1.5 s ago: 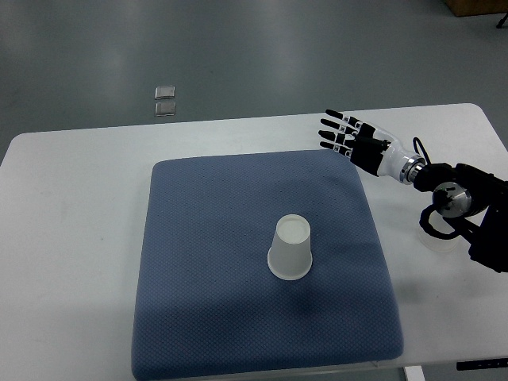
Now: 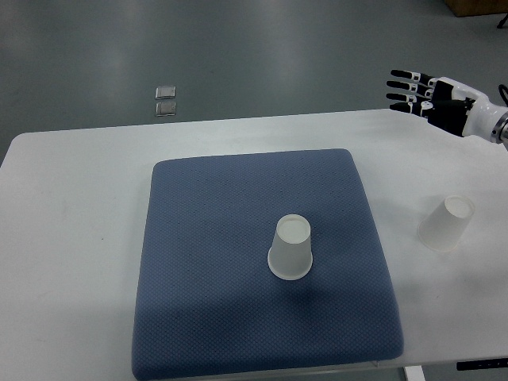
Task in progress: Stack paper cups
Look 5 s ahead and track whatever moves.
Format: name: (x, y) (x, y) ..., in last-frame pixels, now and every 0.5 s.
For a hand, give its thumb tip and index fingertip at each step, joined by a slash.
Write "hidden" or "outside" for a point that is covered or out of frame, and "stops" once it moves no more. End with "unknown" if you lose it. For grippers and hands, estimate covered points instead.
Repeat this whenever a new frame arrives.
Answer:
white paper cup: (446, 224) (446, 224) (446, 224) (446, 224) (446, 224) (446, 224) (446, 219) (445, 212) (403, 193) (348, 192) (309, 200)
black and white robot hand: (391, 106)/(391, 72) (434, 132)/(421, 83) (455, 176)/(425, 124) (475, 222)/(433, 176) (473, 234)/(431, 189) (463, 234)/(428, 200) (459, 228)/(429, 201) (458, 221)/(431, 198) (418, 201)/(388, 177) (366, 199)/(329, 178) (329, 207)/(288, 188)

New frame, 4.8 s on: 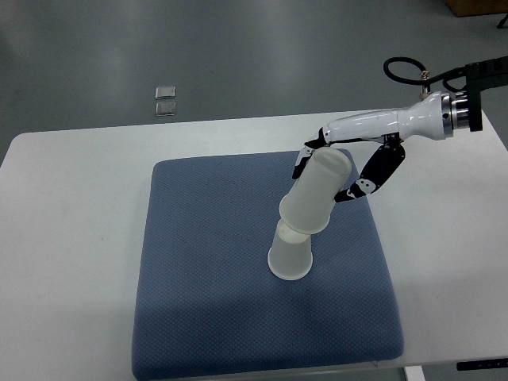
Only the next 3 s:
white paper cup: (314, 191) (301, 214) (295, 220) (292, 237) (291, 244) stops
black and white robot hand: (335, 198)/(294, 178) (320, 221)/(280, 203) (315, 227)/(275, 209) (326, 205)/(281, 161) (325, 170)/(300, 120) (318, 135)/(313, 103) (322, 122)/(321, 98)

